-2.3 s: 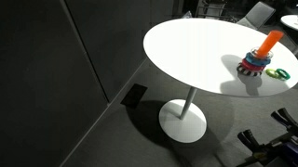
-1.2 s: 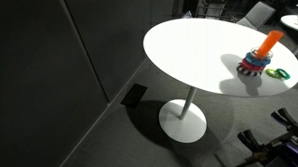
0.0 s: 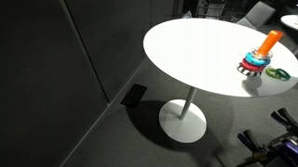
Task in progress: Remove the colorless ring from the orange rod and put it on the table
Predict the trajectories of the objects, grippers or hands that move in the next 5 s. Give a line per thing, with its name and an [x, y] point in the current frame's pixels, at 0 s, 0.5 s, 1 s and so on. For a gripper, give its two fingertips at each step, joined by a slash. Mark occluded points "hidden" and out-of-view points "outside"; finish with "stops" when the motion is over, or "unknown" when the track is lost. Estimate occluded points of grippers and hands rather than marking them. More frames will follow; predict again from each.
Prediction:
gripper: outside outside outside outside/[290, 41] [296, 47]/[277, 51] [287, 53]/[267, 55] [279, 55]/[260, 57] [273, 53]/[255, 56] stops

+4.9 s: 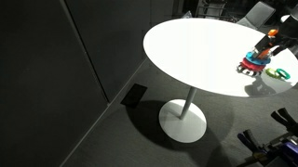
clear plastic ring: [262, 53] [270, 42] [278, 30] [287, 22] [293, 28] [291, 44] [288, 52] [285, 60] [283, 64] [282, 66] [281, 66]
gripper: [272, 55]/[255, 57] [279, 46]/[261, 48] [290, 34]/[270, 35] outside/[280, 26] outside/[286, 34] outside/[285, 48] outside/[282, 58] outside/[278, 63] [296, 63]/[276, 65] outside/[279, 68] outside/[290, 54]

